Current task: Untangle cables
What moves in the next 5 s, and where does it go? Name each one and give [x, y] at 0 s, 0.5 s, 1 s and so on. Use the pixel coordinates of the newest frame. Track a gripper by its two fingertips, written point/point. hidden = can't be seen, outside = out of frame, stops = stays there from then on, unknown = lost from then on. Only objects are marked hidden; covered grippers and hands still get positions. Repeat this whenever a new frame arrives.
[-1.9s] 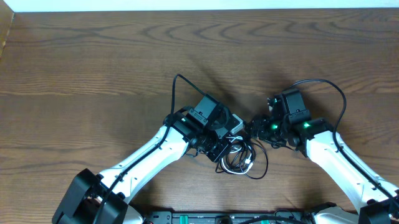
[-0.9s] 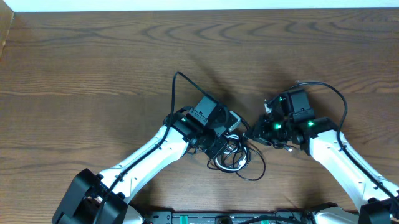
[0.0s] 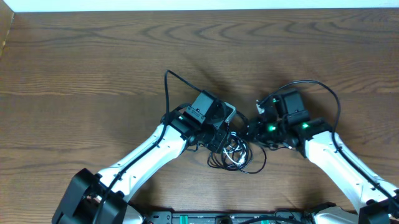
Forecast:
black cable: [237, 149] [238, 152] [238, 154] [238, 156] [238, 157] [238, 158] [238, 158] [238, 158] [239, 159] [247, 148] [253, 143]
white cable: [233, 149] [232, 149] [233, 154] [233, 157] [232, 158] [232, 158] [232, 158] [232, 158] [233, 159] [236, 149] [241, 146]
robot's left gripper: [218, 135]/[230, 143] [224, 146]/[226, 148] [231, 148]/[232, 149] [235, 148]/[236, 149] [230, 150]/[231, 150] [230, 150]/[231, 151] [230, 150]/[231, 151] [230, 150]/[231, 151] [229, 150]/[231, 151] [209, 149]/[211, 150] [205, 147]/[214, 151]
robot's right gripper: [237, 134]/[242, 136] [235, 139]/[239, 139] [238, 141]/[242, 141] [246, 149]/[251, 149] [256, 155]/[261, 155] [241, 140]/[248, 139] [240, 145]/[248, 145] [236, 150]/[243, 150] [241, 153]/[241, 153] [255, 142]/[255, 142] [254, 141]/[260, 142]

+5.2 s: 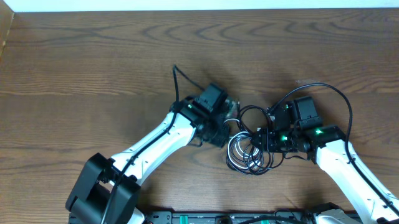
black cable: [253, 142] [254, 142] [254, 142] [254, 142] [254, 142] [254, 142] [247, 144] [241, 146] stops
white cable: [243, 147] [244, 149] [245, 150] [245, 151] [245, 151] [245, 151] [237, 152] [231, 154] stops
robot's left gripper: [219, 135]/[230, 140] [230, 133]/[242, 139] [238, 135]/[251, 140] [241, 146]/[253, 149] [242, 144]/[252, 145] [242, 137]/[253, 137] [232, 139]/[243, 139] [227, 138]/[237, 138] [233, 141]/[244, 142] stops
robot's right gripper: [252, 141]/[261, 142] [264, 139]/[272, 140] [266, 141]/[275, 144] [257, 140]/[267, 143] [271, 133]/[280, 138] [278, 151]/[280, 152] [260, 164]/[260, 164] [256, 171]/[258, 172] [264, 149]/[268, 151] [266, 146]/[278, 151] [266, 145]/[279, 150]

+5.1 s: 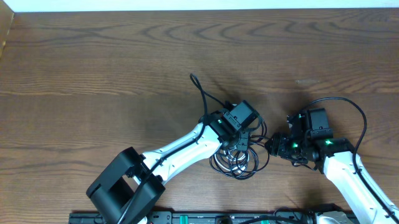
black cable: [241, 147] [241, 147] [244, 150] [255, 154] [253, 161] [253, 164] [250, 166] [249, 165] stops
white cable: [231, 156] [231, 156] [235, 155] [245, 153] [244, 159] [246, 162] [243, 168] [243, 167] stops
robot's left gripper: [234, 140]/[242, 141] [239, 146]/[247, 147] [244, 147]/[245, 148] [256, 147]/[257, 148] [252, 157]/[252, 158] [255, 155]/[256, 156] [256, 153]/[261, 165] [254, 152]/[261, 161] [247, 149]/[254, 155] [243, 152]/[249, 156] [244, 152]/[249, 156]
robot's right gripper: [266, 145]/[279, 150] [266, 145]/[279, 149] [265, 143]/[279, 148] [260, 139]/[272, 145] [259, 139]/[273, 146] [263, 142]/[266, 143] [265, 157]/[265, 157] [262, 151]/[268, 154] stops

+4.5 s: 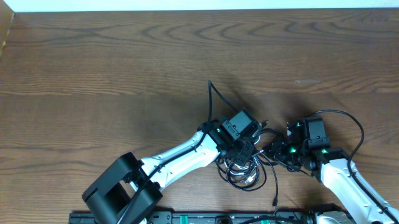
robot's right gripper: [263, 150]/[270, 154] [262, 150]/[270, 155] [262, 150]/[270, 155] [261, 145]/[269, 149] [262, 143]/[270, 147] [263, 147]/[271, 152] [257, 150]/[266, 155] [254, 148]/[262, 153] [256, 155]/[257, 155] stops

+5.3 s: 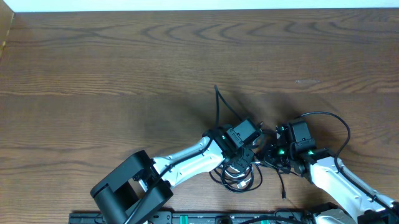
white cable: [238, 169] [238, 166] [239, 161] [240, 156] [243, 154] [247, 156] [250, 157] [249, 157] [248, 157] [245, 161] [243, 162]
robot's left gripper: [241, 157]/[245, 160] [245, 153]/[246, 154] [245, 149]/[246, 149] [248, 144]/[248, 145] [250, 153]/[250, 154] [255, 154]/[255, 155] [254, 153]/[255, 154] [254, 153]/[255, 154] [257, 153]/[257, 154] [256, 155]/[256, 156] [257, 156]/[257, 157]
robot's right gripper: [257, 156]/[258, 157] [258, 157]/[258, 157] [259, 158]/[259, 158] [255, 156]/[259, 158] [262, 138]/[268, 141] [261, 145]/[265, 148] [260, 148]/[263, 152] [260, 148]/[262, 151] [261, 149]/[263, 150] [259, 154]/[259, 154] [260, 156]/[260, 156]

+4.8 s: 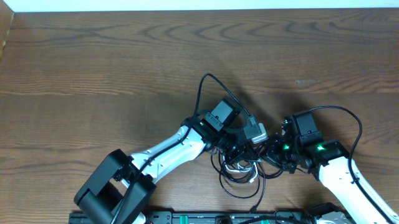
black cable: [245, 169] [244, 166] [244, 164] [245, 162] [245, 161] [244, 160] [249, 158] [254, 157] [255, 158] [252, 156] [252, 156]
white cable: [243, 163] [244, 159] [246, 156] [244, 156] [243, 155] [241, 153] [243, 151] stops
robot's left gripper: [256, 156]/[257, 157] [260, 152]/[260, 153] [263, 148]/[263, 149] [262, 146]/[262, 147] [260, 144]/[261, 145] [260, 145]/[261, 145] [261, 141]/[262, 142] [265, 132]/[265, 132] [265, 135]/[266, 135] [262, 130]/[263, 130] [262, 130]/[263, 130]
robot's right gripper: [260, 156]/[260, 156] [260, 158]/[260, 158] [259, 163]/[259, 163] [259, 153]/[267, 155] [252, 152]/[260, 151] [246, 154]/[257, 150] [246, 151]/[256, 147] [242, 150]/[251, 140] [244, 154]/[254, 144] [247, 163]/[257, 156] [243, 165]/[253, 159]

